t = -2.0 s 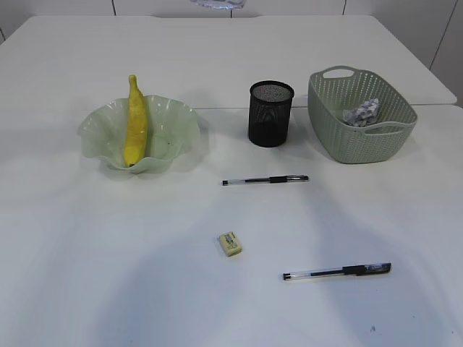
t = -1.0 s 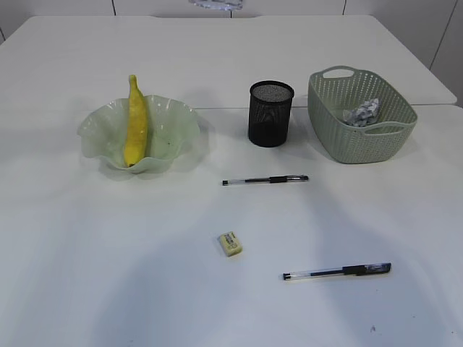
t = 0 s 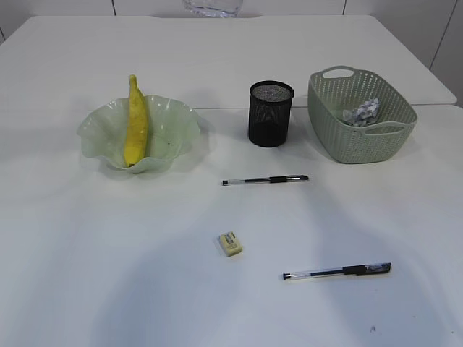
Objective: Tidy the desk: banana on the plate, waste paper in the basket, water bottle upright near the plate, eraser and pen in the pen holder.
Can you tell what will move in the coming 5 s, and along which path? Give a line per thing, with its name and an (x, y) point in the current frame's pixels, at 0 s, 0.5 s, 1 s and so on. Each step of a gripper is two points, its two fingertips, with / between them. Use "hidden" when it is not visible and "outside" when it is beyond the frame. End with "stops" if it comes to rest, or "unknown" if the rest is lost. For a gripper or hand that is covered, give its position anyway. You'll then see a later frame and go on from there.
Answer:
clear plastic water bottle: (213, 6) (209, 6) (207, 6) (201, 9) (198, 11) (195, 10) (194, 11) (192, 11) (187, 11) (174, 10) (161, 9)

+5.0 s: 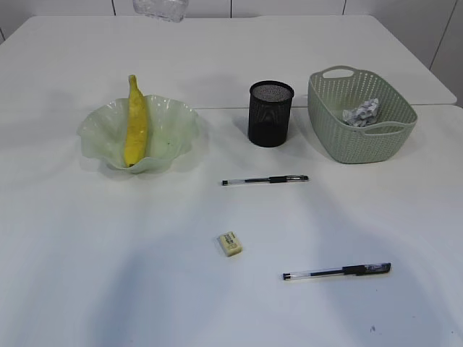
clear plastic water bottle: (161, 9) hidden hidden (153, 1) hidden hidden hidden hidden hidden hidden hidden

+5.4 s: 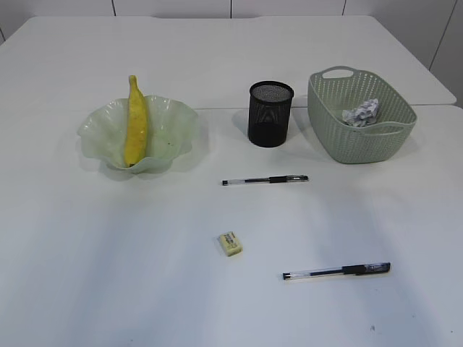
robot's left gripper: outside outside outside outside outside outside outside outside outside outside outside/(12, 163)

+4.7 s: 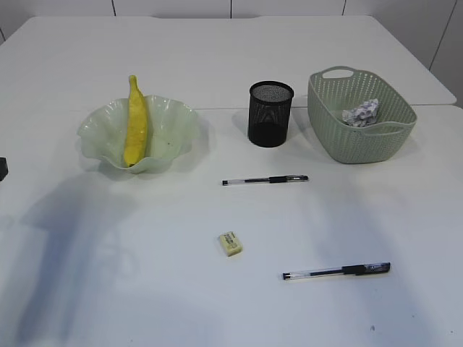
clear plastic water bottle: hidden (12, 166) (28, 146) (32, 156) (32, 157) (35, 154) (38, 152) (39, 146) (28, 141) (31, 136) (32, 136)
robot's left gripper: outside (5, 171)/(33, 175) (22, 149)/(49, 152) (27, 159)/(52, 161) (25, 160)/(51, 161) (31, 156)/(56, 159) (31, 156)/(57, 159) (36, 150)/(61, 152) (20, 144)/(45, 144) (25, 140)/(49, 141) (25, 141)/(50, 141)

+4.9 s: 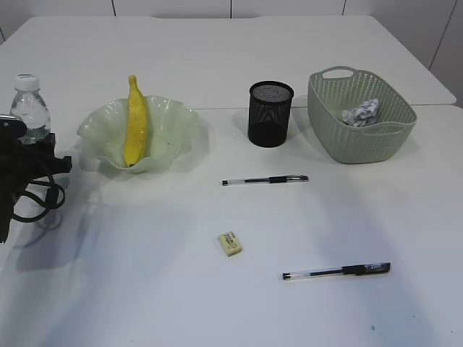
clear plastic water bottle: (32, 136) (32, 136) (31, 135) (29, 134) (33, 133) (34, 131) (34, 128) (31, 123) (29, 122) (26, 122) (34, 122)
robot's left gripper: (25, 141)/(50, 141) (24, 141)/(48, 141) (21, 140)/(46, 140) (19, 141)/(44, 141) (26, 137)/(51, 138) (28, 136)/(52, 136) (28, 133)/(52, 134) (22, 126)/(47, 127) (22, 126)/(46, 127) (19, 126)/(43, 127) (26, 125)/(50, 126)

